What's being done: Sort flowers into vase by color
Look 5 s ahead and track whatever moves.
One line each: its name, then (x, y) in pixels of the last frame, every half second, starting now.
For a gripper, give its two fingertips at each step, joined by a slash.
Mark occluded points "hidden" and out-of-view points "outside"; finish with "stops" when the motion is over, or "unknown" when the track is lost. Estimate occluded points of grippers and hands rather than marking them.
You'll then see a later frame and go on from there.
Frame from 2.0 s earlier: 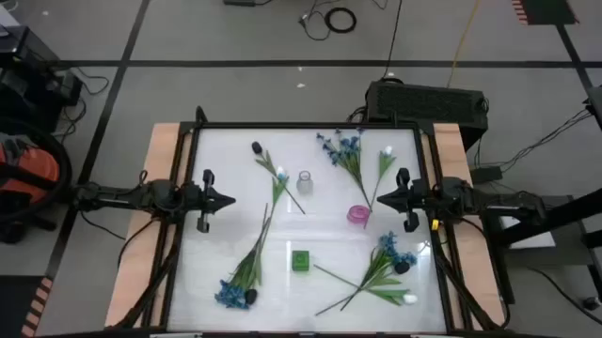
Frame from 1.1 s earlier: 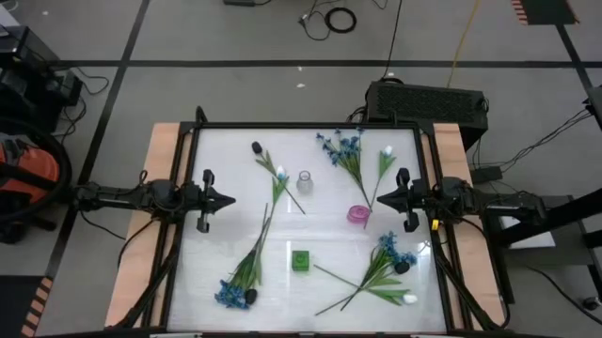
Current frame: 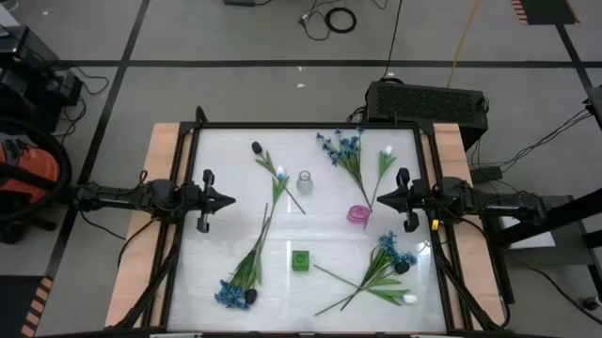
robot's left gripper: (236, 201)/(236, 202) (236, 201)/(236, 202) (236, 201)/(236, 202) (236, 201)/(236, 202) (236, 201)/(236, 202) (236, 201)/(236, 202) (236, 200)/(236, 201) (236, 200)/(235, 201) (235, 200)/(235, 201) (236, 199)/(236, 200) (234, 184)/(234, 185)
robot's right gripper: (377, 199)/(377, 199) (377, 199)/(377, 199) (377, 199)/(377, 199) (377, 199)/(377, 199) (377, 199)/(377, 199) (377, 199)/(377, 199) (377, 199)/(377, 199) (382, 192)/(382, 192) (410, 155)/(410, 155) (362, 175)/(362, 175) (351, 189)/(351, 189)

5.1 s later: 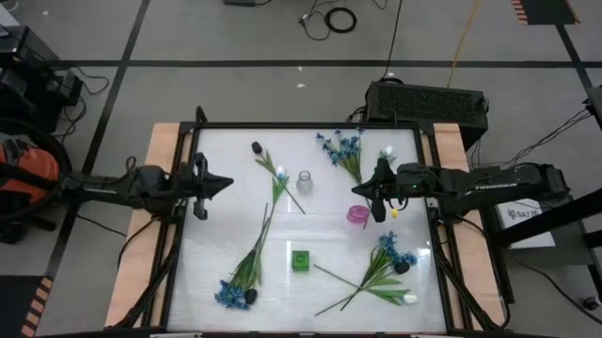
blue flower bunch: (346, 160) (346, 160) (346, 160) (346, 160) (346, 160) (346, 160) (347, 158) (344, 145) (338, 137) (336, 158) (334, 170)
robot's left gripper: (235, 180)/(235, 181) (270, 185)/(270, 186) (288, 194)/(289, 194) (290, 193)/(290, 194) (290, 193)/(290, 194) (290, 193)/(290, 194) (290, 193)/(290, 194) (290, 193)/(290, 194) (291, 192)/(291, 193) (294, 195)/(294, 196) (309, 197)/(310, 204)
robot's right gripper: (351, 190)/(351, 190) (354, 189)/(354, 189) (362, 172)/(362, 172) (356, 165)/(362, 161) (347, 168)/(360, 160) (346, 169)/(358, 161) (348, 168)/(355, 163) (347, 156)/(348, 155) (339, 143)/(339, 142) (330, 182)/(330, 182) (327, 186)/(327, 186)

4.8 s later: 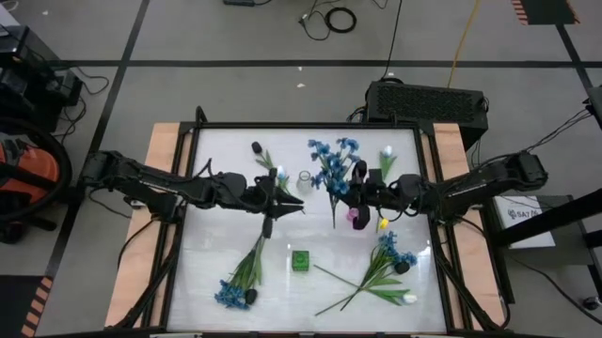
blue flower bunch: (334, 171) (335, 169) (336, 169) (335, 171) (334, 172) (333, 174) (320, 157) (304, 135) (296, 127) (292, 127) (290, 127)
robot's left gripper: (304, 202)/(304, 208) (310, 192)/(311, 199) (328, 195)/(330, 209) (335, 191)/(336, 209) (336, 190)/(337, 202) (337, 198)/(336, 199) (334, 198)/(334, 199) (313, 165)/(313, 166) (306, 161)/(306, 162) (302, 158)/(302, 158) (299, 146)/(299, 147)
robot's right gripper: (327, 187)/(327, 186) (326, 187)/(327, 186) (327, 187)/(327, 186) (326, 188)/(326, 188) (326, 188)/(326, 188) (326, 190)/(326, 187) (331, 194)/(331, 181) (344, 194)/(346, 179) stops

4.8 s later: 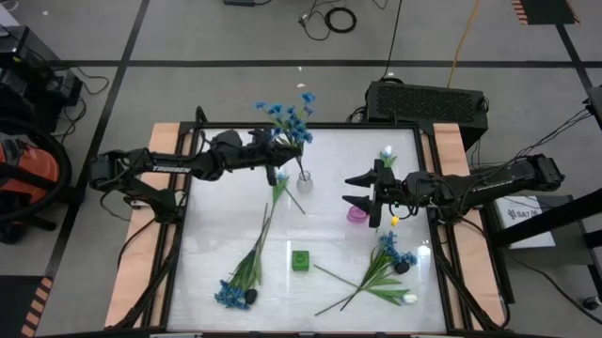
blue flower bunch: (290, 128) (291, 127) (293, 126) (297, 129) (299, 134) (299, 139) (291, 143) (294, 146) stops
robot's left gripper: (300, 150)/(300, 151) (298, 142)/(298, 143) (301, 145)/(301, 146) (303, 148)/(303, 148) (304, 150)/(305, 153) (304, 156)/(305, 159) (300, 156)/(302, 164) (289, 156)/(293, 166) (286, 160)/(289, 170) (269, 170)/(271, 180) (266, 190)/(267, 202)
robot's right gripper: (342, 196)/(344, 182) (342, 196)/(344, 182) (342, 196)/(344, 182) (342, 197)/(344, 182) (342, 196)/(344, 182) (342, 196)/(344, 182) (342, 196)/(345, 181) (342, 196)/(345, 182) (343, 197)/(346, 183) (346, 199)/(350, 187) (368, 253)/(369, 240)

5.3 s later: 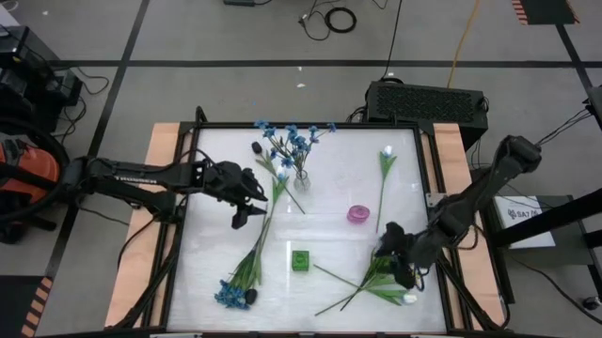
blue flower bunch: (383, 267) (383, 267) (389, 260) (395, 253) (396, 243) (374, 221) (372, 219) (372, 221) (371, 222) (369, 224) (361, 216)
robot's left gripper: (267, 201)/(266, 213) (266, 214)/(263, 227) (266, 214)/(263, 227) (268, 212)/(266, 225) (274, 211)/(271, 224) (290, 223)/(286, 239) (320, 215)/(321, 238) (322, 214)/(321, 235) (321, 217)/(321, 227) (321, 221)/(321, 222) (319, 221)/(319, 221)
robot's right gripper: (376, 274)/(374, 260) (377, 274)/(373, 260) (382, 267)/(379, 258) (392, 249)/(392, 248) (392, 241)/(392, 240) (368, 219)/(368, 219) (366, 217)/(366, 217) (365, 219)/(365, 219) (364, 219)/(364, 219) (361, 222)/(361, 220) (359, 223)/(361, 216)

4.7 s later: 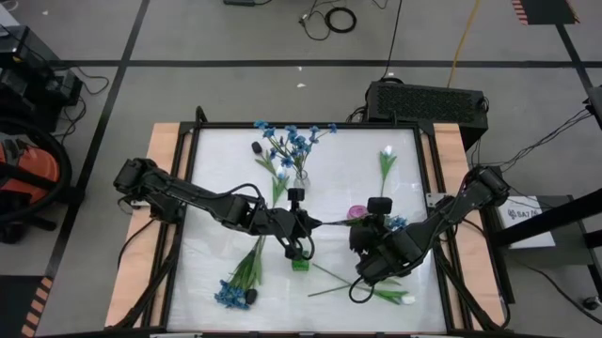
blue flower bunch: (368, 224) (356, 211) (345, 197) (349, 192) (364, 192) (359, 187) (360, 193) (369, 202) (370, 202) (366, 197) (344, 179)
robot's left gripper: (320, 221)/(320, 222) (314, 220)/(314, 221) (293, 210)/(293, 210) (297, 189)/(297, 189) (307, 185)/(307, 185) (293, 197)/(293, 197) (308, 208)/(308, 209) (316, 214)/(316, 214) (319, 210)/(319, 211) (299, 200)/(299, 214) (273, 204)/(273, 218)
robot's right gripper: (360, 223)/(361, 218) (359, 225)/(361, 214) (354, 236)/(359, 221) (322, 258)/(326, 245) (299, 227)/(300, 215) (339, 214)/(339, 200) (342, 218)/(339, 192) (341, 224)/(336, 197) (339, 213)/(338, 205) (342, 200)/(342, 198) (324, 178)/(324, 177)

